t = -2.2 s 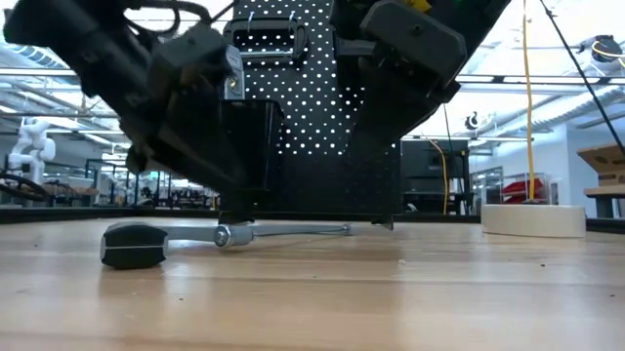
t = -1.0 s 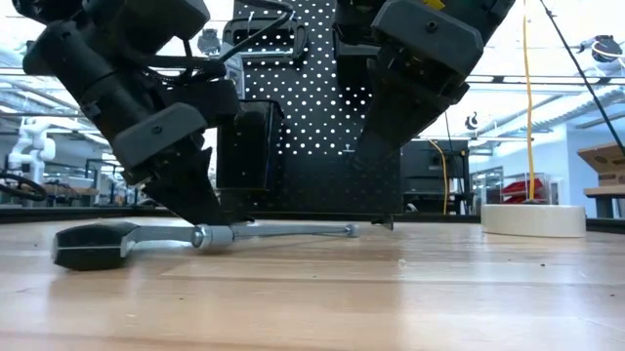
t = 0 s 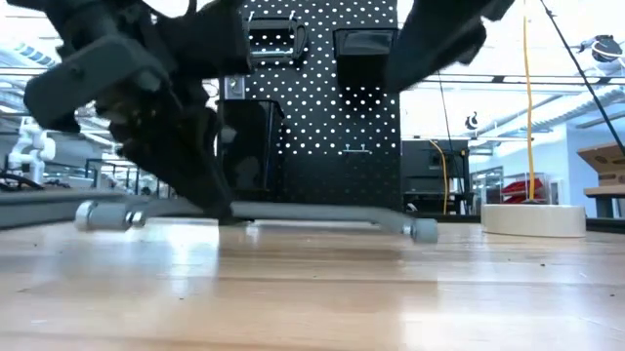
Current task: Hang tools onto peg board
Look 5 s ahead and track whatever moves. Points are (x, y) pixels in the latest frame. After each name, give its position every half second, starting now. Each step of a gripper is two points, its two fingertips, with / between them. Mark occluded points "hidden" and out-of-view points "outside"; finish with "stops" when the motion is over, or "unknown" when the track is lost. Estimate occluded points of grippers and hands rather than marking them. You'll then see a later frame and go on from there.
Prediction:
hacksaw with black handle: (168, 214) hidden hidden hidden hidden hidden hidden hidden (232, 2) (240, 9) (250, 18)
robot's left gripper: (226, 216)/(225, 217) (255, 92)/(255, 93) outside outside outside outside outside outside outside (260, 8)/(260, 10) (261, 11)/(261, 13)
robot's right gripper: (390, 83)/(392, 97) outside/(414, 11) outside outside/(433, 2) outside/(434, 8) outside/(435, 12) (457, 22)/(451, 30) (438, 59)/(439, 56) stops

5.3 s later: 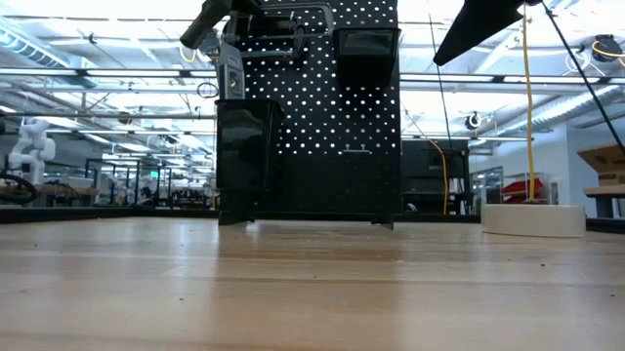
hacksaw with black handle: (256, 23) (256, 23) (257, 21) (258, 26) (264, 29) (267, 32) (265, 34) stops
robot's left gripper: (262, 10)/(261, 14) (263, 10)/(263, 14) (265, 9)/(265, 13) (264, 13)/(264, 17) (275, 17)/(274, 21) (274, 17)/(273, 22) (273, 15)/(272, 26) (271, 17)/(270, 27) (269, 16)/(267, 27) (270, 15)/(269, 26) (267, 19)/(266, 30)

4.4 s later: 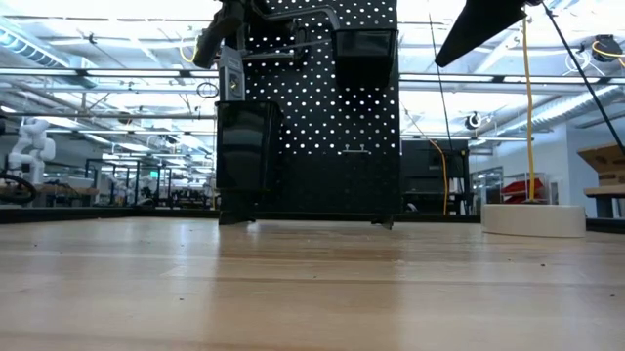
robot's left gripper: (270, 14)/(269, 26) (267, 19)/(265, 31) (268, 17)/(267, 28) (269, 12)/(268, 23) (269, 1)/(268, 13) outside (203, 3)/outside (206, 21)/(206, 14) (209, 65)/(209, 56) (212, 85)/(212, 78) (215, 86)/(215, 77)
robot's right gripper: (438, 65)/(441, 62) (437, 64)/(440, 61) (438, 65)/(441, 62) (440, 66)/(442, 63) (440, 66)/(442, 63) (440, 66)/(442, 64) (456, 75)/(455, 75) (498, 82)/(497, 87) (583, 136)/(594, 137) (577, 157)/(598, 163) (550, 178)/(579, 180)

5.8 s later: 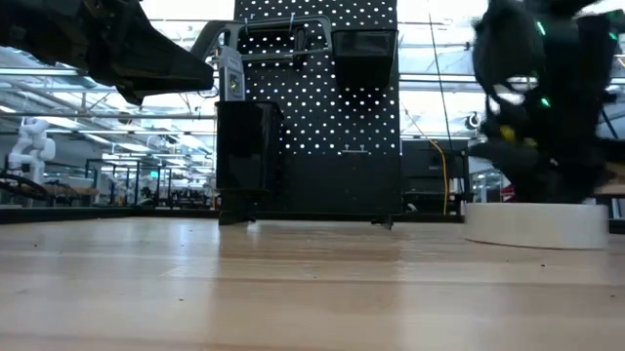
roll of masking tape: (535, 225) (510, 225) (468, 212) (420, 151) (376, 63) (351, 84) (343, 120) (354, 139) (360, 151) (362, 156) (368, 161)
robot's right gripper: (530, 233)/(557, 231) (509, 226)/(532, 224) (479, 219)/(487, 221) (440, 188)/(447, 191) (390, 104)/(397, 109) (381, 106)/(389, 108) (366, 111)/(374, 108) (378, 123)/(387, 120) (384, 142)/(392, 139) (380, 141)/(388, 139) (386, 147)/(394, 144)

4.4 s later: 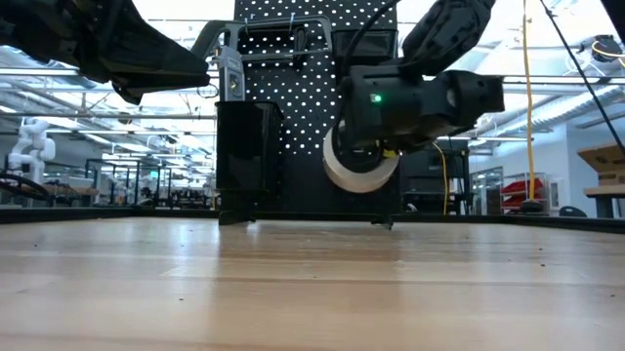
roll of masking tape: (361, 155) (367, 160) (368, 165) (366, 167) (370, 169) (368, 169) (375, 186) stops
robot's right gripper: (380, 142)/(388, 140) (385, 145)/(392, 142) (383, 151)/(399, 145) (379, 152)/(401, 144) (377, 154)/(401, 144) (380, 146)/(385, 144) (380, 152)/(380, 152) (403, 166)/(404, 166) (388, 146)/(402, 128) (389, 172)/(404, 149) (383, 182)/(395, 160)

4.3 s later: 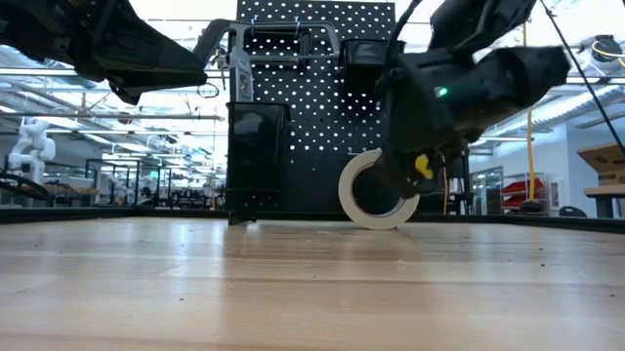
roll of masking tape: (379, 189) (377, 188) (376, 187) (344, 150) (354, 149) (362, 157) stops
robot's right gripper: (390, 161)/(406, 139) (382, 178)/(396, 155) (387, 172)/(390, 165) (357, 139)/(362, 134) (373, 136)/(379, 132) (379, 150)/(386, 147) (379, 153)/(386, 150) (371, 156)/(393, 146) (369, 146)/(389, 133) (368, 150)/(388, 138) (366, 145)/(386, 132)

